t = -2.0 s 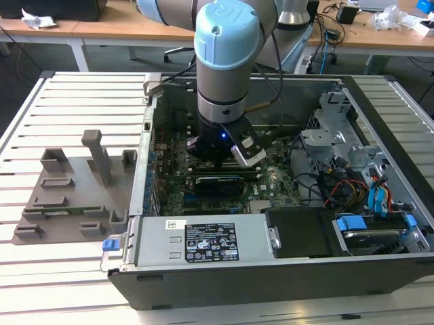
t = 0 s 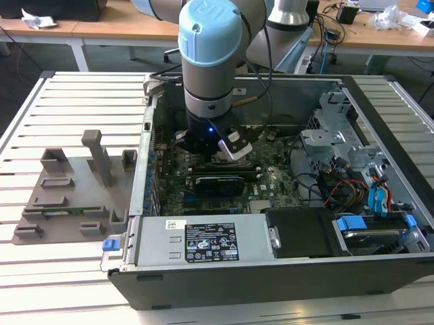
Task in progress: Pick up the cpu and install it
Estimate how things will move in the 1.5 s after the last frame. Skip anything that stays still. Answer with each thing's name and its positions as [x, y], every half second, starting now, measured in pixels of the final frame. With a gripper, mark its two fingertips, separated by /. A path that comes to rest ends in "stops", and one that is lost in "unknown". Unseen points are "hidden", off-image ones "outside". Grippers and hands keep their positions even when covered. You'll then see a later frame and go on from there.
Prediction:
gripper: [208, 160]/[207, 160] [209, 160]/[209, 160] [213, 162]/[213, 162] [218, 162]/[217, 162]

